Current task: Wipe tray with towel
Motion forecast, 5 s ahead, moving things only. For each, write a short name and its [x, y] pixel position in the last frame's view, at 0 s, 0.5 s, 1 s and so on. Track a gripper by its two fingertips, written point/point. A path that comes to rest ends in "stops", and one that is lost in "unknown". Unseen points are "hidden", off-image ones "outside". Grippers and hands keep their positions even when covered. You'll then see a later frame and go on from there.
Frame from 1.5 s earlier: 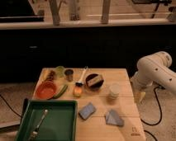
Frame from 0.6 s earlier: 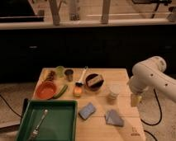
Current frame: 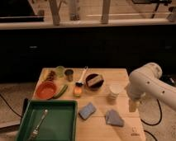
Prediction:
robot's right gripper: [132, 112]/[126, 91] [130, 116]/[124, 95] [127, 121]/[120, 100] [124, 124]/[117, 103] [122, 126]/[116, 106] [120, 129]/[115, 108] [120, 130]/[115, 110] [120, 131]/[115, 111] [119, 127]/[116, 116] [119, 123]/[118, 121] [118, 121]/[118, 119]

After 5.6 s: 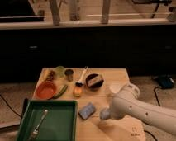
gray folded towel: [107, 114] [104, 112] [100, 109] [94, 107] [88, 106] [84, 107] [78, 108] [74, 109] [71, 110] [68, 112] [64, 113]
robot's right gripper: [113, 118]/[112, 116] [110, 114]/[109, 112] [107, 112]/[106, 110] [100, 109]/[100, 107] [95, 108]/[94, 106] [90, 108]/[90, 106] [84, 108]/[84, 107] [80, 108]/[79, 106] [76, 110]/[75, 108] [74, 112]/[73, 111] [70, 114]/[69, 112]

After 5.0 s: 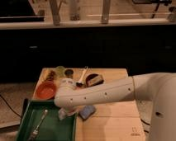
gray folded towel: [64, 113] [59, 114] [56, 116] [55, 117] [55, 117] [54, 117] [53, 118] [52, 118] [52, 119] stops
robot's right gripper: [70, 114]/[69, 112] [65, 114]/[65, 113] [62, 115]/[61, 114] [61, 116]/[60, 115] [61, 116]/[60, 115] [60, 116]/[59, 115] [59, 117]/[58, 116] [58, 117]/[57, 116] stops

